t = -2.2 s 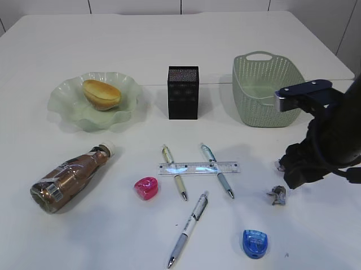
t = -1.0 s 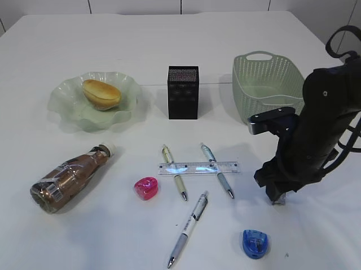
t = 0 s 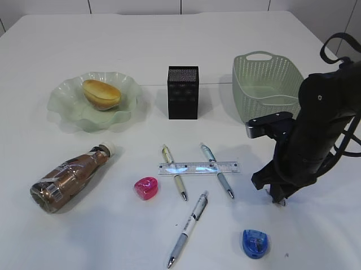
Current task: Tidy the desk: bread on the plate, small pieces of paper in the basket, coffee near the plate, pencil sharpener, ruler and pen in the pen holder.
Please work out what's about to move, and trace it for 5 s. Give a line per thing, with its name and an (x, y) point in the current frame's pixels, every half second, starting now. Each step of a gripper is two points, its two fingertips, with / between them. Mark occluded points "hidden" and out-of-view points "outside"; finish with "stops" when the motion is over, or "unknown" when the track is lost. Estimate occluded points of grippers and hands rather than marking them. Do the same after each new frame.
small crumpled paper scrap: (278, 197) (278, 197) (273, 153) (271, 74) (282, 51) (273, 63) (266, 80) (262, 96) (262, 101) stops
robot's right gripper: (276, 198)/(283, 196) (279, 197)/(281, 197) (275, 158)/(277, 157) (271, 74)/(273, 73) (292, 45)/(294, 45) (277, 61)/(278, 61) (271, 66)/(275, 65) (266, 70)/(283, 67) (292, 66)/(312, 61) (289, 92)/(309, 88) (293, 137)/(312, 133)

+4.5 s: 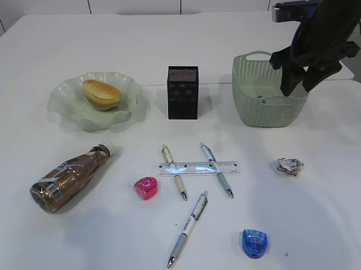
larger crumpled paper ball: (290, 167) (290, 167) (290, 167) (290, 167) (290, 167) (291, 167) (290, 146) (287, 116) (285, 92) (283, 96) (282, 100)
robot's right gripper: (289, 92)/(309, 88) (292, 139)/(312, 136) (287, 162)/(306, 158) (286, 162)/(307, 155) (282, 164)/(304, 157) (282, 170)/(303, 163) (285, 172)/(298, 168) (292, 169)/(293, 169) (287, 90)/(289, 90) (277, 72)/(279, 72) (275, 68)/(289, 66)

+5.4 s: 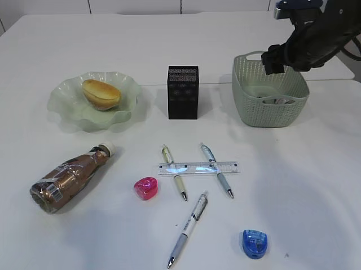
robot's left gripper: outside outside outside outside (27, 128)/(50, 137) (59, 139)/(79, 147) (84, 143)/(103, 154) (81, 153)/(99, 164) (81, 163)/(99, 175) (85, 166)/(96, 173) (86, 166)/(95, 172)
robot's right gripper: (271, 71)/(296, 67) (289, 72)/(316, 67) (311, 76)/(339, 72) (329, 108)/(360, 103) (334, 153)/outside (346, 160)/outside (345, 160)/outside (344, 159)/outside stops

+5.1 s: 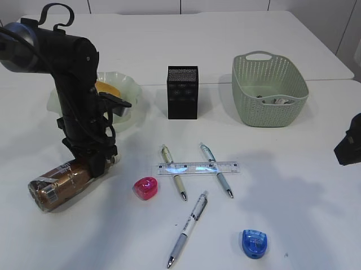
brown coffee bottle: (72, 181) (71, 164) (77, 142) (79, 126) (71, 124) (59, 110) (61, 108) (68, 119) (69, 124) stops
robot's left gripper: (86, 166)/(95, 172) (87, 148)/(97, 155) (95, 120)/(106, 124) (90, 112)/(102, 116) (75, 105)/(89, 108) (57, 85)/(72, 86) (54, 92)/(68, 91) (63, 103)/(77, 102) (66, 111)/(80, 110) stops

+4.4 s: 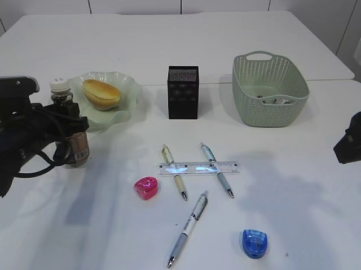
brown coffee bottle: (69, 125) (70, 126) (70, 127) (70, 128) (70, 130) (67, 134) stops
robot's left gripper: (65, 108)/(79, 108) (65, 108)/(79, 108) (66, 112)/(80, 111) (65, 112)/(81, 111) (63, 113)/(83, 112) (58, 122)/(82, 121) (54, 120)/(80, 120) (49, 98)/(77, 99) (34, 74)/(64, 75) (32, 78)/(63, 82) (17, 132)/(46, 141)

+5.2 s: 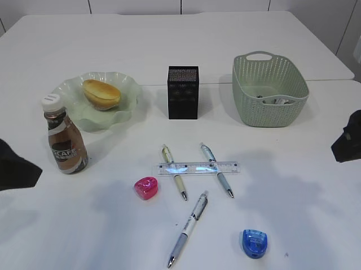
robot's left gripper: (4, 161)/(32, 173) outside/(8, 206) outside/(12, 203) outside/(13, 202) outside/(14, 202) outside/(15, 197) outside/(16, 197) stops
robot's right gripper: (339, 154)/outside (339, 157)/outside (333, 165)/outside (297, 187)/(327, 184) (263, 232)/(297, 231) (254, 235)/(289, 239) (241, 228)/(274, 232) (243, 233)/(276, 237) (237, 236)/(270, 241) (236, 237)/(269, 243) (238, 236)/(271, 241)

